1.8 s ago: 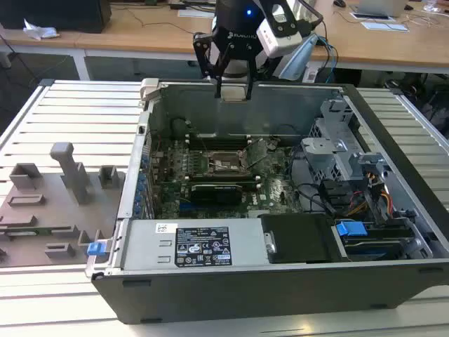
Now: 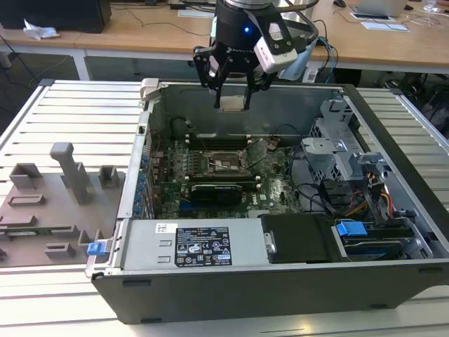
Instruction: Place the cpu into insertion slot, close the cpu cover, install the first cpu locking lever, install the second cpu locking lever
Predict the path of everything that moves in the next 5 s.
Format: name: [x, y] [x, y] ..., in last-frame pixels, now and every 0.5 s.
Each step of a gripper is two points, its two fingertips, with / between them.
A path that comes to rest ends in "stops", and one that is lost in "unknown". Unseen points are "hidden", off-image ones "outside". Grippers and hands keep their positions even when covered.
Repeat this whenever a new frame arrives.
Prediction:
silver CPU chip: [232, 104] [232, 105] [232, 107] [231, 110] [231, 112] [231, 114] [230, 117] [230, 119] [230, 120] stops
gripper: [244, 107]/[219, 106] [243, 109]/[219, 108] [243, 111]/[219, 110] [243, 113]/[219, 112] [243, 115]/[219, 114] [243, 117]/[219, 116] [242, 120]/[219, 119] [242, 122]/[219, 121] [242, 124]/[219, 123] stops

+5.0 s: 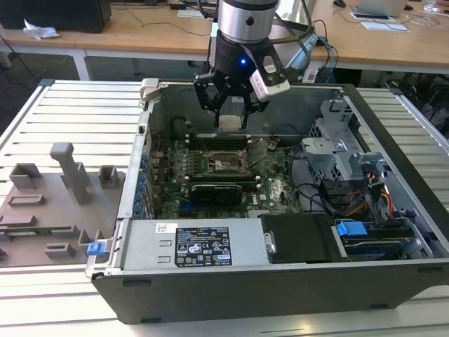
silver CPU chip: [230, 124] [230, 126] [229, 128] [229, 131] [229, 133] [229, 136] [229, 137] [228, 140] stops
gripper: [241, 126]/[218, 126] [241, 128]/[218, 127] [241, 131]/[218, 130] [240, 133]/[218, 132] [240, 136]/[218, 135] [240, 138]/[218, 137] [239, 139]/[217, 139] [239, 141]/[217, 141] stops

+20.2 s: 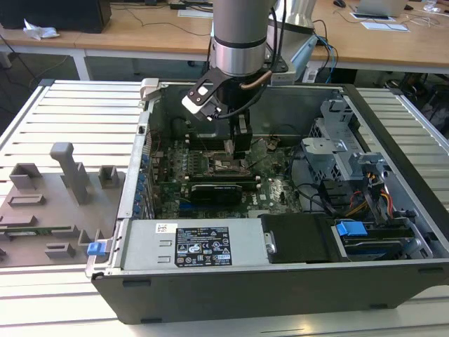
silver CPU chip: [236, 147] [236, 148] [236, 148] [236, 148] [235, 148] [233, 148] [232, 149] [231, 151] [231, 153] stops
gripper: [239, 158]/[236, 142] [238, 158]/[236, 143] [238, 158]/[237, 143] [238, 158]/[237, 143] [236, 159]/[234, 144] [235, 159]/[233, 143] [234, 158]/[233, 143] [233, 160]/[232, 145] [233, 162]/[232, 147] stops

